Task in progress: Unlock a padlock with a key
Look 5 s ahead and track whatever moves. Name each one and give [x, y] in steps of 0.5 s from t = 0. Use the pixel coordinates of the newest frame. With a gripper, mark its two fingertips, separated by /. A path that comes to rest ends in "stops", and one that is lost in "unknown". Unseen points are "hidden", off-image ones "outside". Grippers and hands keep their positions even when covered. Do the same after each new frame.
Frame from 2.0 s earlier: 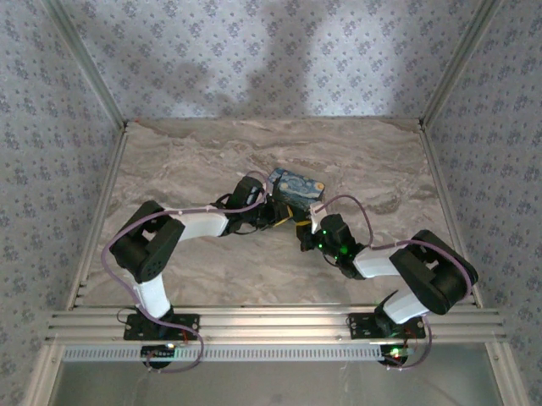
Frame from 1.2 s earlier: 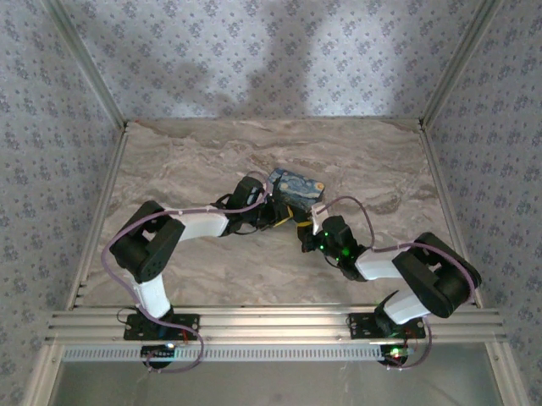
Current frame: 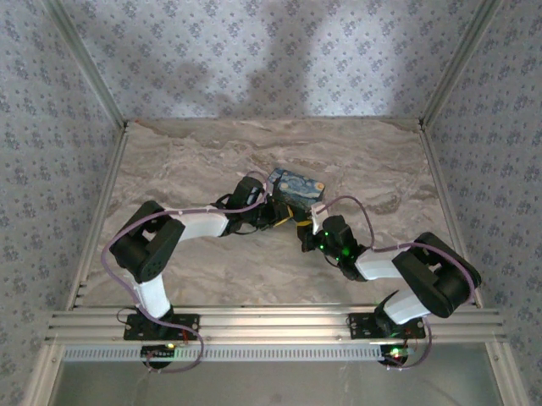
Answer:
robot's left gripper: [288, 215]/[290, 213] [288, 215]/[291, 213] [287, 213]/[290, 211] [287, 212]/[290, 210] [287, 210]/[290, 208] [287, 210]/[290, 208] [287, 206]/[290, 204] [287, 207]/[290, 205] [287, 215]/[293, 210] [275, 220]/[284, 212] [279, 216]/[285, 208]
robot's right gripper: [299, 224]/[299, 224] [298, 223]/[298, 223] [297, 221]/[297, 221] [297, 219]/[298, 218] [296, 218]/[297, 217] [295, 215]/[296, 215] [293, 210]/[294, 209] [294, 212]/[295, 212] [294, 219]/[295, 219] stops

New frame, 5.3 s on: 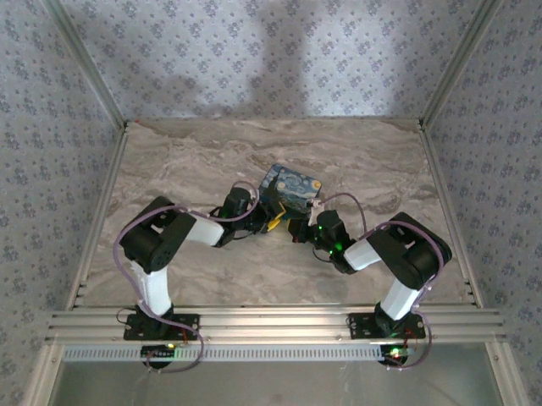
robot's left gripper: [280, 217]/[285, 209] [283, 215]/[286, 210] [285, 212]/[287, 210] stops
robot's right gripper: [289, 220]/[290, 220] [288, 221]/[288, 221] [287, 219]/[290, 221] [296, 214]/[305, 216] [306, 208]/[327, 197] [300, 229]/[312, 207] [295, 231]/[302, 213] [291, 225]/[294, 217] [292, 220]/[292, 219] stops

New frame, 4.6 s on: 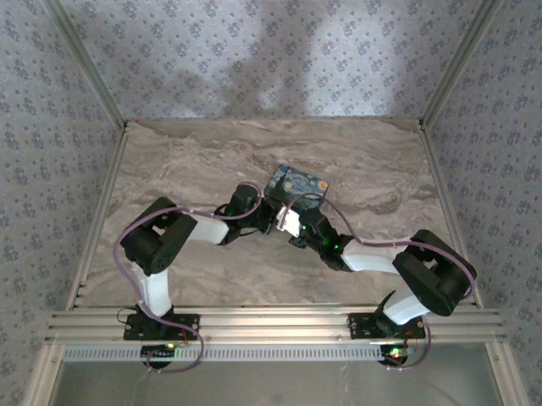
robot's left gripper: [289, 211]/[289, 210] [289, 211]/[290, 210] [281, 220]/[288, 209] [261, 214]/[271, 202] [256, 183]/[270, 175] [269, 184]/[283, 178] [269, 184]/[282, 179] [263, 191]/[276, 185] [260, 194]/[273, 188] stops
robot's right gripper: [292, 218]/[292, 218] [291, 218]/[292, 218] [294, 221]/[294, 221] [298, 224]/[298, 223] [300, 226]/[300, 226] [301, 228]/[302, 228] [306, 229]/[312, 230] [301, 210]/[310, 210] [301, 203]/[310, 203] [300, 212]/[309, 212] [296, 209]/[304, 210]

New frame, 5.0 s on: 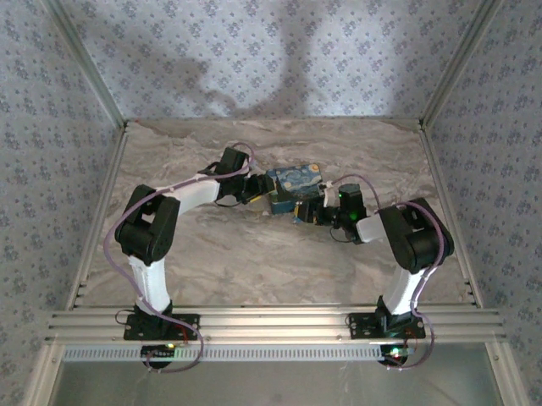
small blue padlock: [297, 217] [297, 217] [297, 217] [296, 217] [295, 217] [296, 215] [298, 213] [301, 212] [307, 212] [308, 226] [308, 263]
small metal key: [296, 224] [296, 224] [295, 224] [294, 224] [292, 222] [292, 220] [294, 220] [298, 218] [304, 217] [304, 231] [306, 269]
robot's left gripper: [259, 195]/[273, 188] [259, 195]/[272, 189] [259, 195]/[272, 189] [259, 195]/[272, 189] [259, 195]/[272, 189] [259, 195]/[272, 189] [259, 196]/[272, 189] [259, 196]/[272, 189] [255, 194]/[269, 187] [213, 174]/[235, 166] [177, 184]/[203, 173]
robot's right gripper: [295, 209]/[304, 210] [293, 208]/[300, 208] [293, 207]/[298, 208] [295, 207]/[299, 208] [298, 208]/[299, 208] [300, 208]/[300, 208] [302, 207]/[303, 207] [307, 204]/[307, 204] [313, 207]/[314, 207] [313, 219]/[314, 219] [309, 256]/[310, 256]

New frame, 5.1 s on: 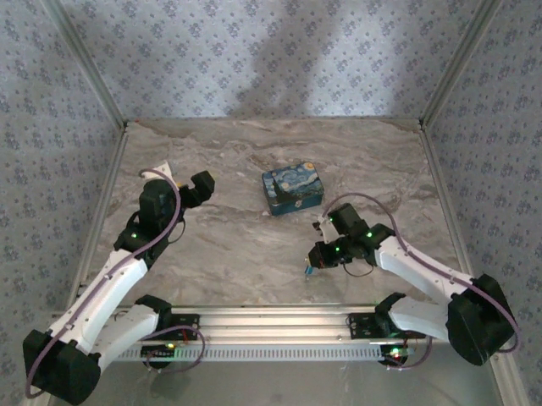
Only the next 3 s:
robot's left gripper: [177, 184]/[203, 173] [177, 185]/[203, 173] [176, 184]/[203, 172] [150, 180]/[179, 168] [131, 192]/[163, 181] [137, 202]/[168, 194] [144, 197]/[175, 192]
robot's right gripper: [311, 261]/[311, 261] [310, 265]/[310, 265] [309, 255]/[315, 255] [349, 202]/[369, 204] [381, 203]/[411, 212] [379, 202]/[408, 209] [367, 197]/[395, 199]

